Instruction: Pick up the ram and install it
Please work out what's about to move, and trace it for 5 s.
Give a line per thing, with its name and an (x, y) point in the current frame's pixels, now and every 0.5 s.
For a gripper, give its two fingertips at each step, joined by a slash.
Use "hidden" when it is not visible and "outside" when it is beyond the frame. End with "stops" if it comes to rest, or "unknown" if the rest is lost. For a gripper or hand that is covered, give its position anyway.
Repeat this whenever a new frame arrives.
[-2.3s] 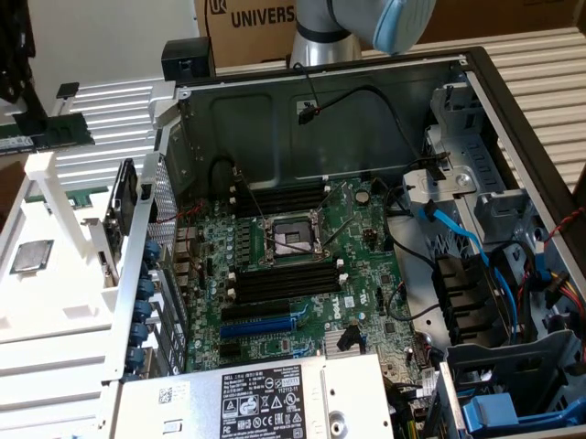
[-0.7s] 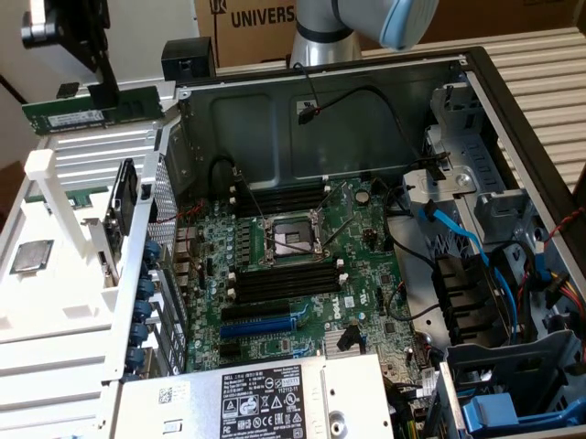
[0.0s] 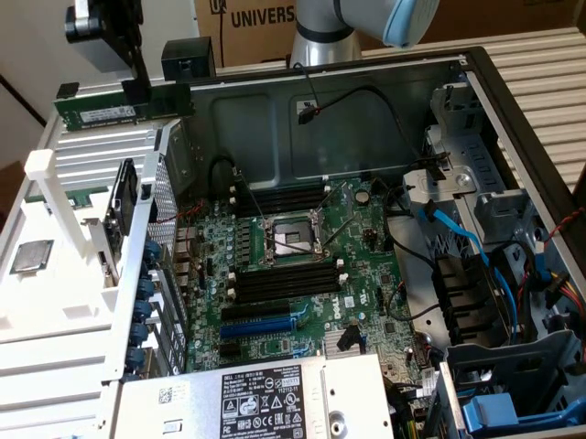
green RAM stick: (125, 107) (148, 104) (172, 105) (196, 111) (220, 118) (244, 124) (258, 136) (265, 145) (265, 145) (265, 151) (268, 160)
black robot gripper: (138, 103)/(139, 98) (162, 101)/(163, 96) (187, 102)/(187, 97) (212, 109)/(212, 104) (236, 116)/(237, 111) (261, 123)/(261, 118) (274, 135)/(274, 130) (281, 144)/(280, 138) (281, 144)/(280, 138) (282, 150)/(281, 145) (284, 159)/(283, 154)

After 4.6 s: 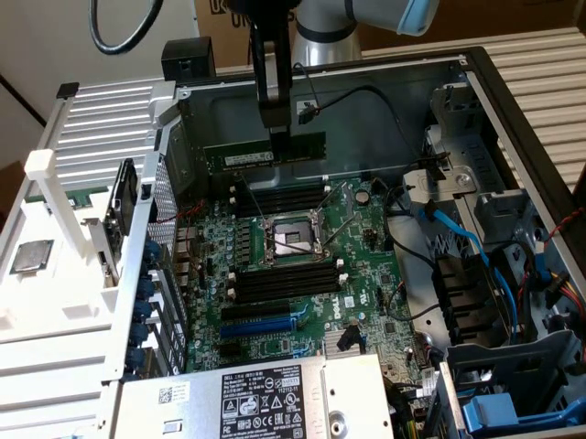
green RAM stick: (266, 153) (268, 162) (270, 168) (270, 172) (273, 179) (277, 185) (280, 192) (282, 199) (284, 209) (286, 220) (287, 227)
black robot gripper: (282, 152)/(281, 146) (284, 161)/(283, 155) (285, 167)/(284, 161) (286, 170)/(285, 165) (289, 177)/(288, 171) (293, 184)/(292, 178) (297, 190)/(296, 185) (298, 198)/(297, 192) (300, 207)/(299, 202) (302, 219)/(301, 213) (302, 225)/(301, 219)

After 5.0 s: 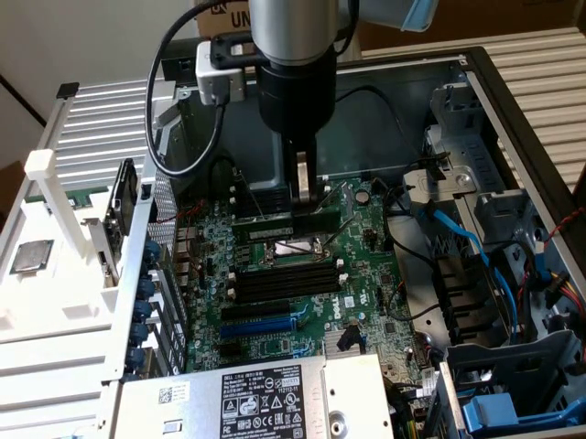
green RAM stick: (287, 227) (287, 230) (287, 232) (288, 234) (288, 240) (288, 247) (288, 252) (287, 255) (287, 259) (287, 263) (287, 267)
black robot gripper: (302, 225)/(301, 219) (302, 228)/(301, 223) (302, 230)/(301, 225) (303, 232)/(302, 227) (303, 238)/(302, 233) (303, 246)/(302, 240) (302, 250)/(301, 244) (301, 253)/(300, 248) (301, 257)/(300, 252) (301, 261)/(300, 256) (301, 266)/(300, 260)

